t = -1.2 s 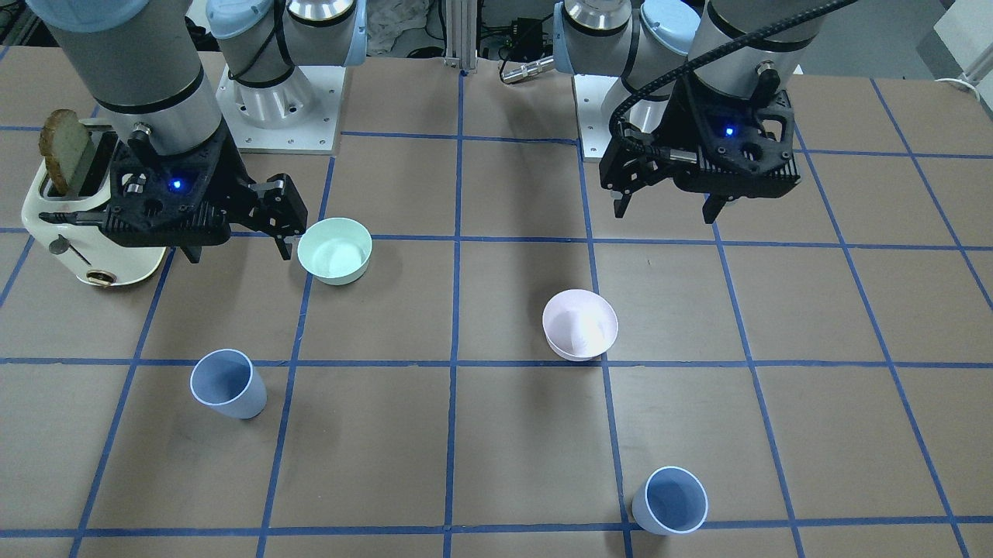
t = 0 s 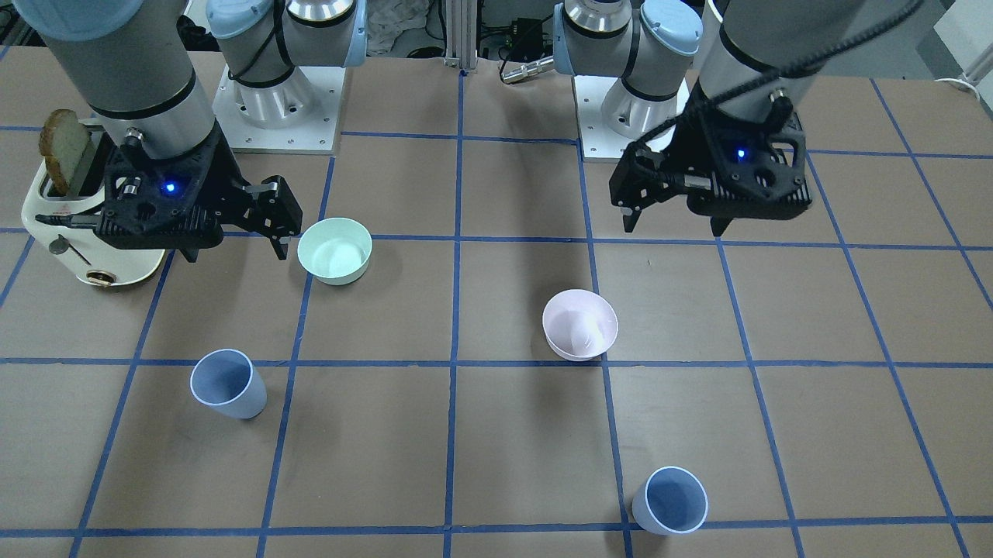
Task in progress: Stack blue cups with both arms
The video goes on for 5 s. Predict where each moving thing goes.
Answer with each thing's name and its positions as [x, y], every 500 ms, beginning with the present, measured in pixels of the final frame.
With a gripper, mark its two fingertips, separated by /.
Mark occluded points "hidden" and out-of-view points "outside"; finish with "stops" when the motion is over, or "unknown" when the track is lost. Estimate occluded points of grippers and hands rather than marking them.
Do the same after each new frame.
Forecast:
blue cup: [228, 384] [228, 384] [228, 384] [228, 384] [228, 384] [228, 384] [228, 384] [229, 384] [242, 383] [254, 381] [357, 363]
blue cup: [670, 501] [670, 501] [670, 501] [670, 501] [597, 474] [530, 446] [486, 418] [445, 392] stops
robot's left gripper: [709, 233]/[630, 229] [713, 369]/[636, 367] [689, 480]/[622, 477] [663, 495]/[623, 493] [633, 488]/[630, 488] [494, 435]/[491, 435] [430, 390]/[426, 390] [469, 378]/[423, 379] [554, 328]/[480, 328] [612, 224]/[535, 219] [661, 219]/[583, 216]
robot's right gripper: [282, 256]/[200, 258] [282, 257]/[200, 258] [282, 256]/[200, 258] [284, 257]/[203, 259] [261, 265]/[181, 265] [203, 327]/[130, 323] [221, 375]/[159, 374] [223, 388]/[176, 387] [203, 391]/[200, 391] [219, 383]/[216, 383] [338, 361]/[335, 361]

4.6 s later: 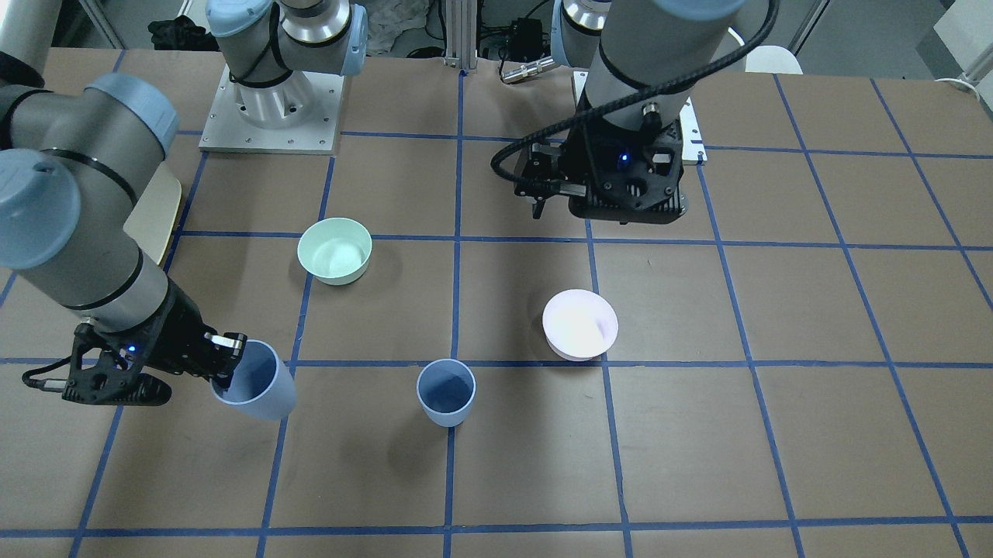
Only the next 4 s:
blue cup: [256, 381] [374, 360] [429, 359] [445, 370] [445, 374] stops
robot's left gripper: [620, 220]/[542, 215] [668, 218]/[590, 215] [703, 218]/[626, 219] [712, 216]/[634, 219] [720, 223]/[643, 227] [724, 228]/[647, 232] [721, 231]/[645, 235] [724, 236]/[647, 242] [752, 238]/[678, 247]
robot's right gripper: [231, 381]/[228, 381] [355, 357]/[351, 356] [419, 344]/[416, 343] [417, 361]/[414, 360] [420, 367]/[415, 366] [390, 362]/[333, 356] [270, 259]/[184, 258] [273, 256]/[186, 258] [279, 258]/[192, 262]

